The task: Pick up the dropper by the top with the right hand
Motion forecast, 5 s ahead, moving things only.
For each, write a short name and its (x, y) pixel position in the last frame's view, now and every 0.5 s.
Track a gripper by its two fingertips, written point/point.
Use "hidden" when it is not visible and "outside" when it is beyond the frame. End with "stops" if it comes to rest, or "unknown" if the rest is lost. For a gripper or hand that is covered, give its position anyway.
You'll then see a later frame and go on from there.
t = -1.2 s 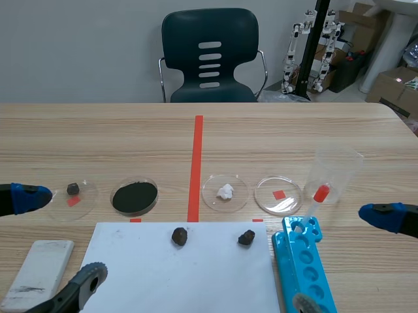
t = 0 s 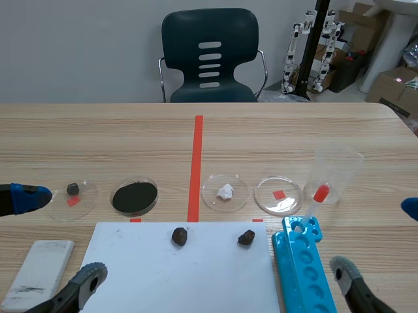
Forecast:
right gripper: (336, 261)/(403, 205) (340, 220)/(408, 191) (301, 197)/(362, 175) (294, 194)/(348, 177) (296, 197)/(340, 182) (298, 200)/(335, 188) (305, 204)/(336, 193) (309, 205)/(336, 195) (306, 196)/(332, 185) (310, 196)/(328, 189) (315, 194)/(325, 191)

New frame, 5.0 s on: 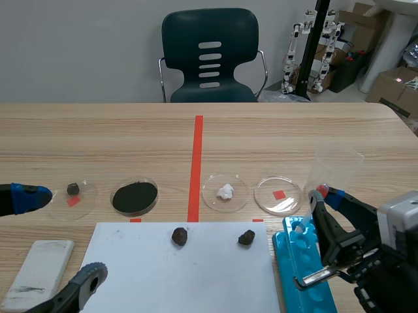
clear plastic dropper with red top: (308, 214) (308, 214) (311, 203) (321, 193) (320, 233) (340, 269) (392, 263) (406, 258) stops
right gripper: (315, 194)/(325, 191) (315, 194)/(325, 191) (319, 179)/(328, 176) (329, 167)/(340, 164) (326, 208)/(339, 202) (347, 245)/(363, 240) (405, 234)/(408, 229) (417, 230)/(417, 224) stops

